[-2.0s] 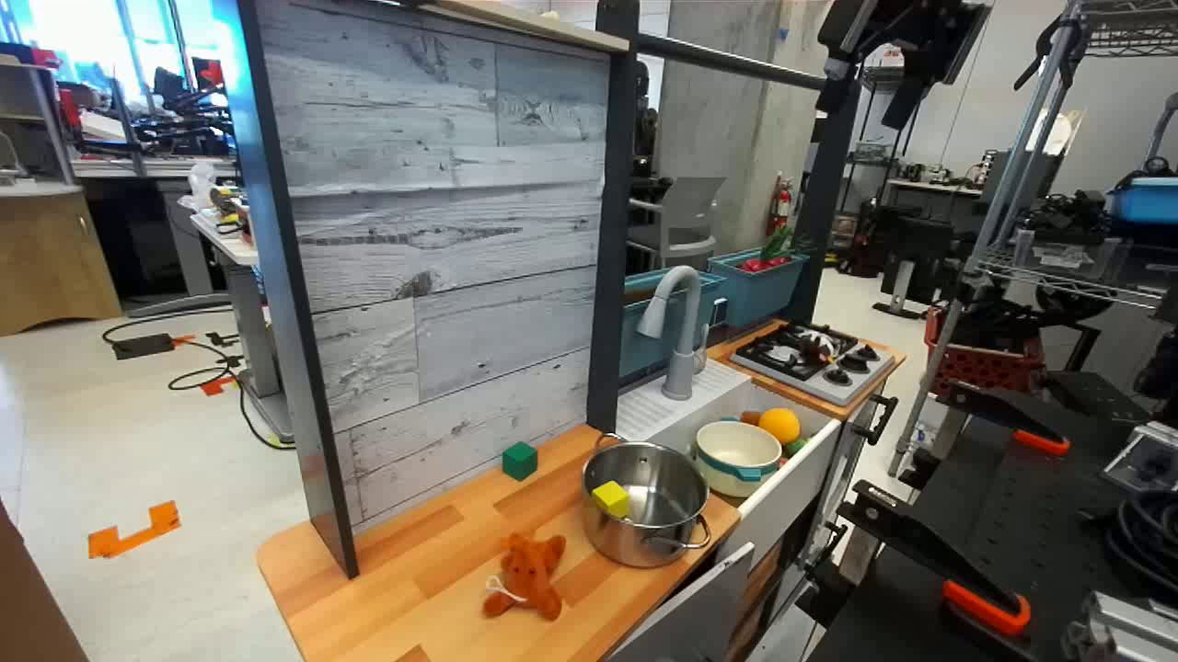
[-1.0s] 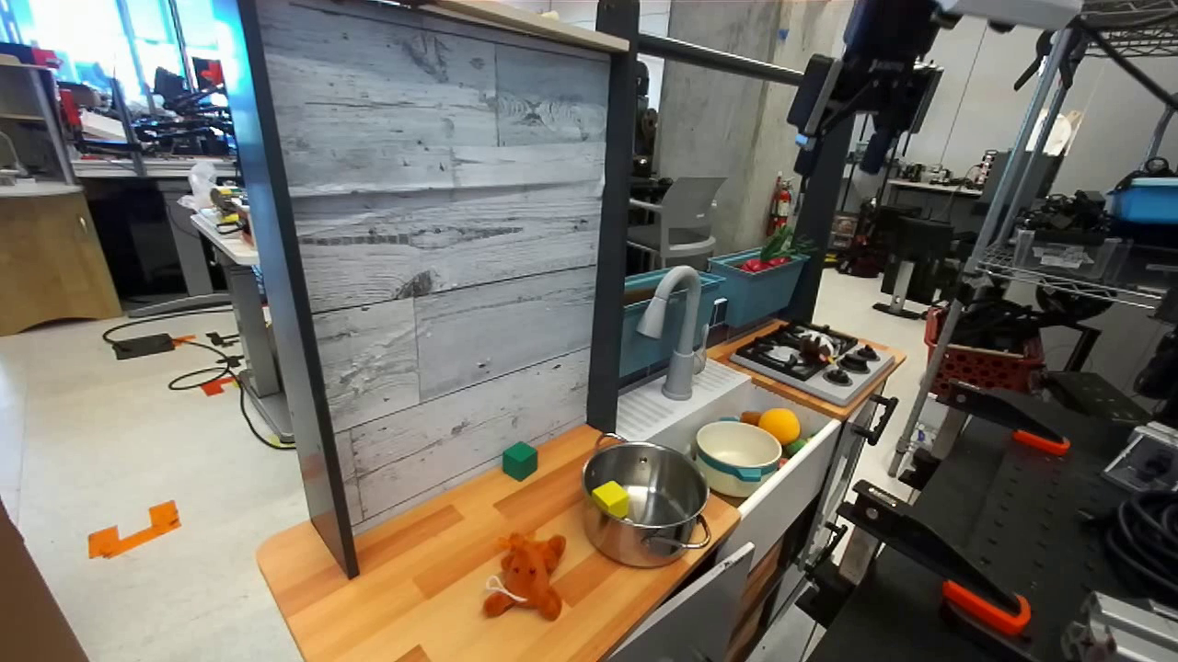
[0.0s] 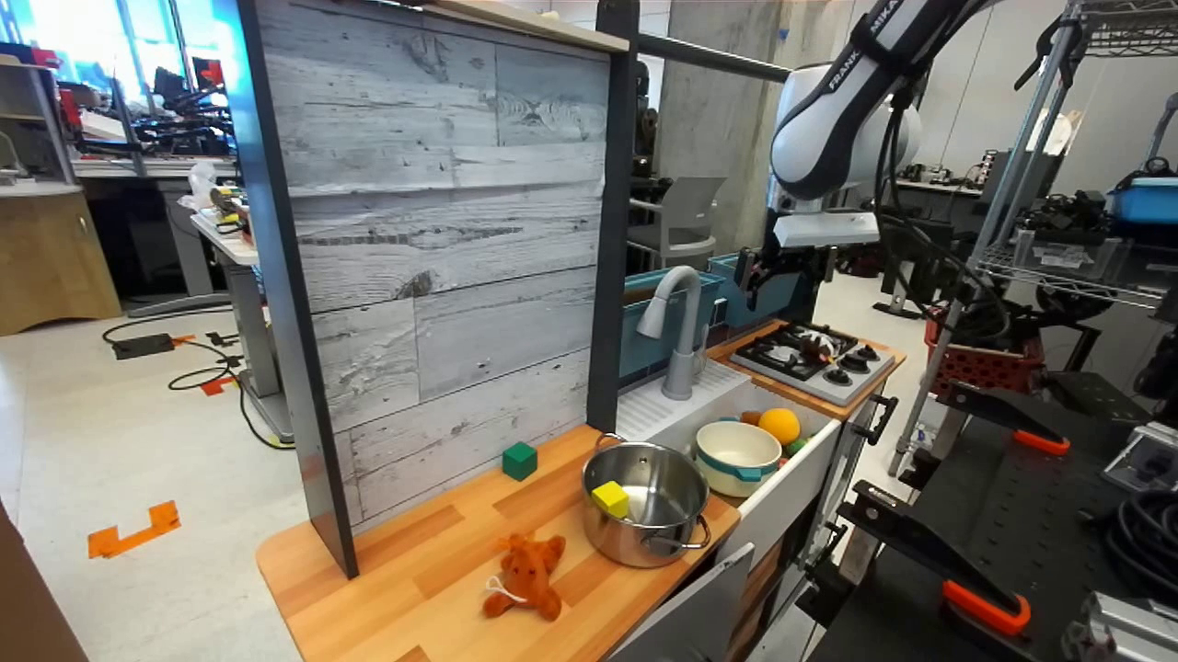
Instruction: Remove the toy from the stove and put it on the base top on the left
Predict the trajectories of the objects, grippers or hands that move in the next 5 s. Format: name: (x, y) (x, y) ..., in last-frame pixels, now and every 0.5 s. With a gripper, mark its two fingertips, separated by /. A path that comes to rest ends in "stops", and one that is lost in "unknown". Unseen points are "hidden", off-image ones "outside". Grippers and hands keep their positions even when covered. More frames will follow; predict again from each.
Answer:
gripper: (803, 302)/(753, 308) (848, 313)/(797, 315) (824, 329)/(775, 331) (804, 346)/(756, 346) (831, 324)/(783, 323) (840, 312)/(792, 312) (869, 329)/(818, 331) (882, 324)/(832, 324) (868, 322)/(820, 320) (855, 342)/(809, 339) (850, 336)/(827, 334)

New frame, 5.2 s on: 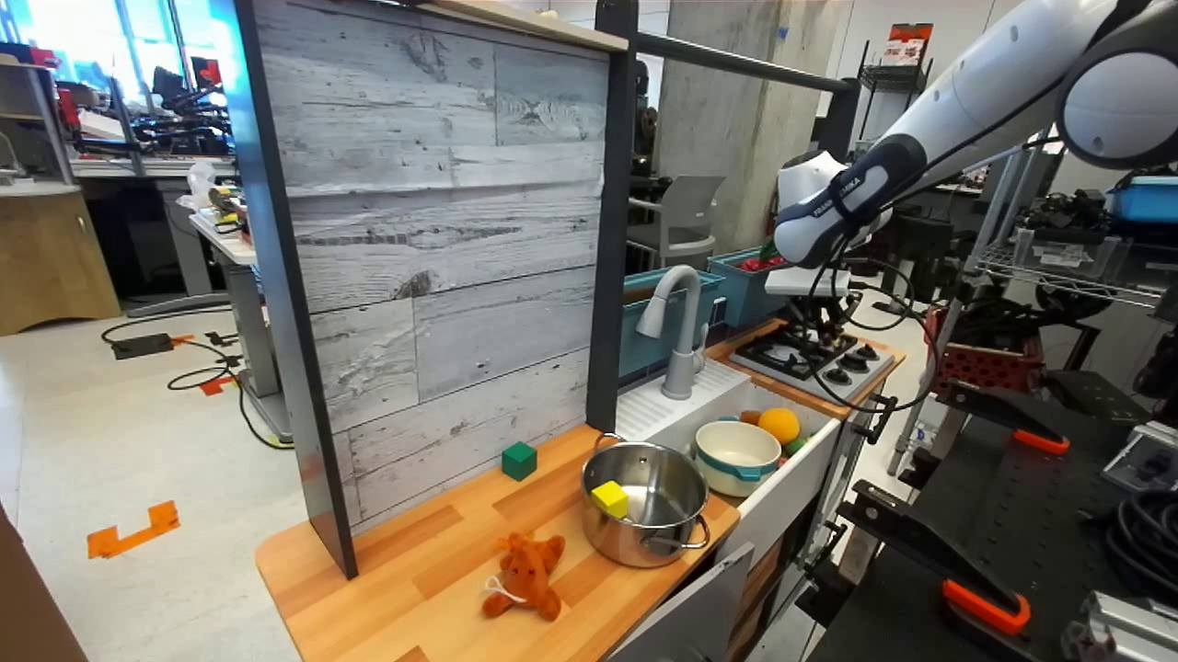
small dark brown plush toy: (823, 331) (796, 320) (774, 311) (782, 310) (768, 308) (711, 308) (724, 313) (750, 320) (771, 325) (726, 318) (663, 316)
gripper: (837, 336)/(824, 335) (787, 328)/(780, 328) (776, 316)/(769, 316) (798, 312)/(793, 313) (777, 309)/(775, 311) (709, 309)/(708, 313) (725, 308)/(726, 311) (754, 313)/(756, 316) (783, 316)/(787, 320) (730, 311)/(733, 315) (667, 307)/(672, 312)

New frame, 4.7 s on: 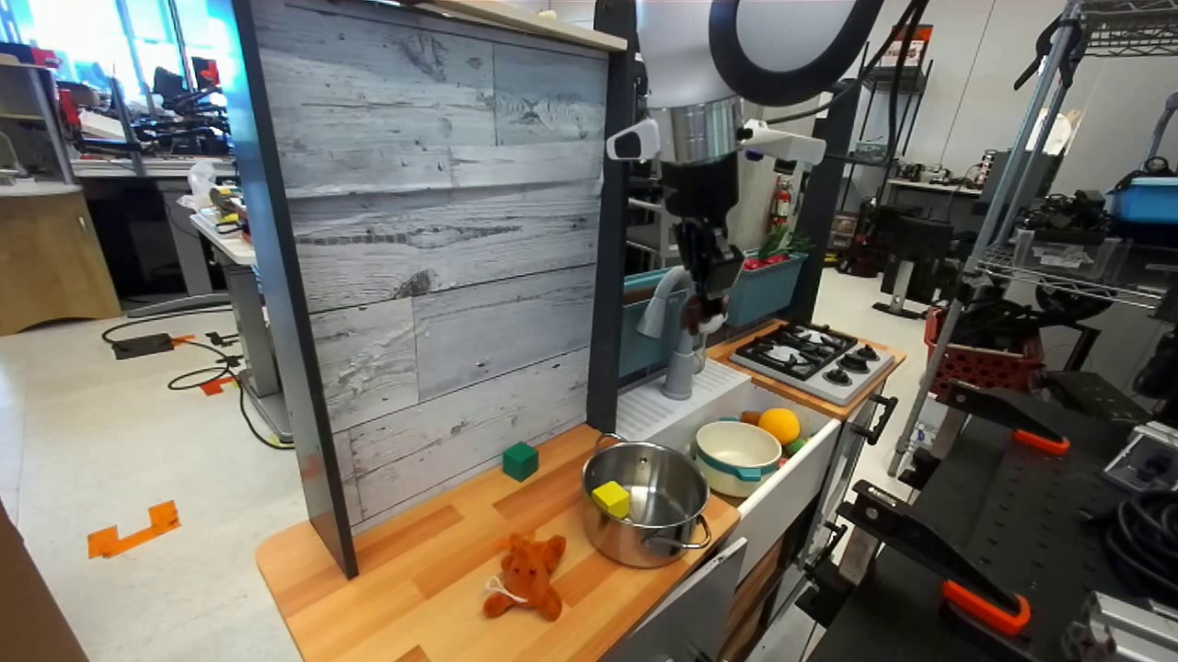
small dark brown plush toy: (701, 314) (647, 318) (635, 342) (635, 327) (635, 316) (607, 356) (572, 384) (551, 412) (564, 436) (593, 449) hidden
gripper: (707, 307)/(711, 312) (653, 311)/(658, 316) (640, 331)/(647, 336) (638, 319)/(644, 324) (640, 302)/(648, 308) (610, 344)/(619, 350) (568, 379)/(577, 385) (550, 397)/(560, 402) (555, 422)/(566, 424) (545, 419)/(591, 423) (545, 419)/(591, 423)

